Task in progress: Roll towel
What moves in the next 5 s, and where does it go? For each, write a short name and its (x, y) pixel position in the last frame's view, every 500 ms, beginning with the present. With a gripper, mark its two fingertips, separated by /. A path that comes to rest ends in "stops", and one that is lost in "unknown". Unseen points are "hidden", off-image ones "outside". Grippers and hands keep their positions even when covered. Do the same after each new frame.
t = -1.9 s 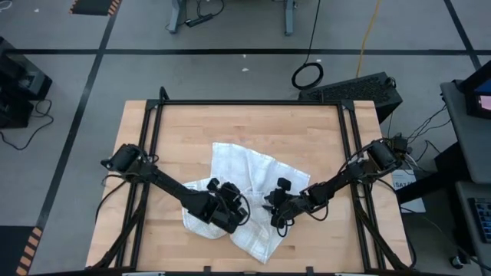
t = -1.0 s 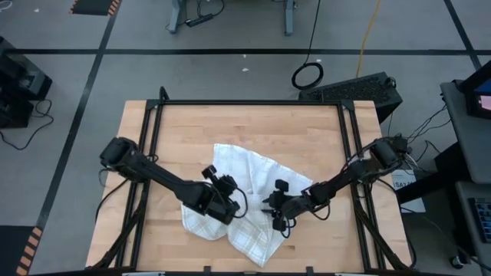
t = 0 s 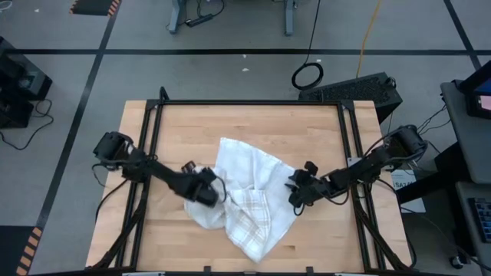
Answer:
white plaid towel: (247, 196) (247, 177) (248, 177) (243, 180) (238, 182) stops
robot's left gripper: (205, 177)/(205, 177) (214, 130)/(214, 130) (228, 162)/(228, 162) (203, 177)/(203, 177) (211, 172)/(211, 172) (245, 187)/(245, 188) (239, 193)/(239, 194) (232, 193)/(232, 194) (237, 175)/(238, 176) (228, 163)/(230, 167) (211, 164)/(211, 165)
robot's right gripper: (287, 184)/(290, 178) (290, 194)/(293, 189) (275, 181)/(278, 175) (282, 181)/(285, 175) (282, 199)/(284, 192) (266, 198)/(267, 190) (272, 205)/(273, 197) (280, 200)/(281, 193) (269, 176)/(271, 169) (276, 179)/(277, 176) (285, 187)/(286, 186)

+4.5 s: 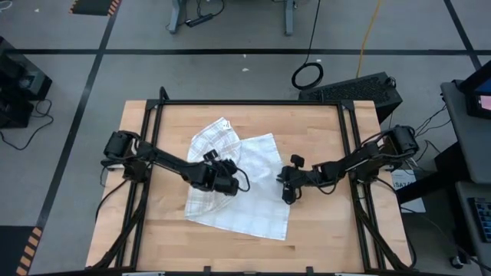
robot's left gripper: (228, 163)/(230, 167) (211, 164)/(211, 165) (207, 166)/(208, 167) (239, 192)/(243, 201) (236, 192)/(241, 200) (236, 189)/(236, 190) (236, 188)/(238, 191) (243, 178)/(247, 184) (242, 181)/(245, 184) (242, 185)/(242, 186) (226, 183)/(227, 183)
robot's right gripper: (276, 179)/(277, 176) (285, 187)/(286, 186) (288, 193)/(288, 192) (286, 190)/(286, 190) (288, 192)/(289, 188) (286, 208)/(285, 201) (282, 212)/(281, 205) stops

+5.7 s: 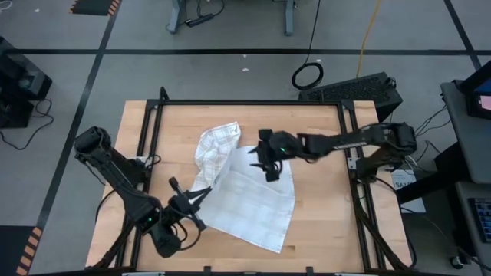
white plaid towel: (242, 189) (244, 190) (250, 189) (266, 192) (267, 195) (267, 195) (267, 195) (267, 195) (267, 184) (275, 166) (285, 155)
robot's left gripper: (212, 188)/(212, 188) (208, 189)/(208, 189) (206, 190)/(207, 190) (198, 179)/(198, 180) (199, 167)/(200, 167) (200, 164)/(200, 164) (202, 167)/(202, 167) (202, 168)/(203, 168) (203, 155)/(204, 155) (206, 129)/(206, 129) (226, 133)/(226, 134)
robot's right gripper: (250, 163)/(248, 153) (262, 157)/(261, 149) (280, 159)/(282, 154) (302, 163)/(304, 158) (302, 175)/(305, 170) (283, 146)/(285, 140) (273, 136)/(272, 126) (276, 142)/(275, 135) (277, 116)/(277, 116) (299, 61)/(299, 61) (298, 75)/(298, 75)

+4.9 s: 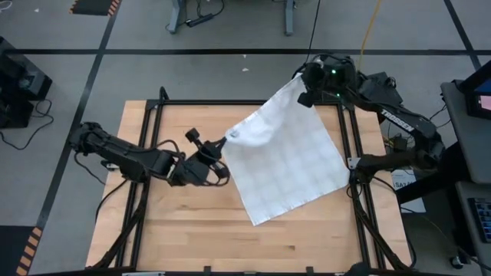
white plaid towel: (285, 153) (287, 160) (287, 164) (286, 165) (277, 164) (265, 164) (256, 164) (257, 166) (257, 168) stops
robot's left gripper: (226, 137)/(226, 137) (233, 154)/(233, 154) (243, 179)/(243, 179) (246, 189)/(246, 189) (209, 169)/(209, 169) (208, 155)/(208, 155) (204, 146)/(204, 146) (205, 151)/(205, 151) (204, 153)/(204, 153) (204, 164)/(204, 164) (204, 160)/(204, 161)
robot's right gripper: (299, 73)/(299, 73) (308, 93)/(308, 93) (321, 114)/(321, 114) (319, 132)/(319, 131) (298, 158)/(298, 158) (298, 117)/(298, 116) (310, 116)/(311, 116) (319, 137)/(320, 136) (320, 167)/(320, 167) (316, 184)/(316, 184) (312, 188)/(313, 188)

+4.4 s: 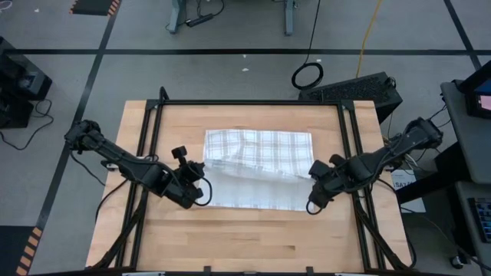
robot's left gripper: (204, 164)/(204, 164) (204, 162)/(204, 162) (202, 152)/(202, 152) (195, 149)/(196, 149) (191, 160)/(191, 160) (190, 165)/(190, 165) (192, 176)/(193, 180) (197, 188)/(198, 194) (200, 195)/(200, 197) (211, 193)/(211, 194) (209, 199)/(209, 200)
robot's right gripper: (317, 182)/(317, 182) (312, 188)/(313, 188) (312, 188)/(313, 188) (311, 189)/(311, 189) (308, 197)/(308, 196) (306, 205)/(307, 202) (305, 210)/(308, 202) (297, 222)/(298, 214) (273, 212)/(273, 211) (257, 197)/(257, 197) (263, 203)/(263, 203)

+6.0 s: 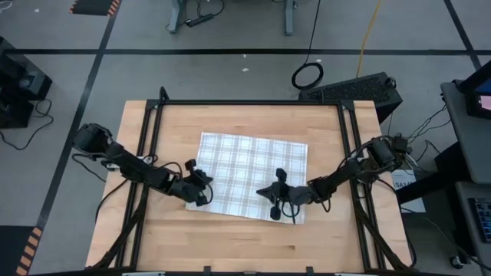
robot's left gripper: (213, 178)/(213, 179) (217, 156)/(218, 157) (218, 147)/(219, 148) (208, 139)/(208, 140) (219, 149)/(219, 150) (211, 171)/(212, 172) (216, 155)/(217, 156) (222, 194)/(222, 195) (212, 179)/(213, 180) (211, 177)/(212, 178) (210, 184)/(210, 185)
robot's right gripper: (256, 192)/(256, 192) (258, 186)/(258, 186) (254, 185)/(254, 185) (256, 174)/(257, 174) (277, 185)/(277, 184) (276, 197)/(276, 197) (267, 208)/(267, 208) (276, 203)/(276, 203) (269, 211)/(269, 211) (259, 213)/(259, 213) (274, 193)/(274, 192)

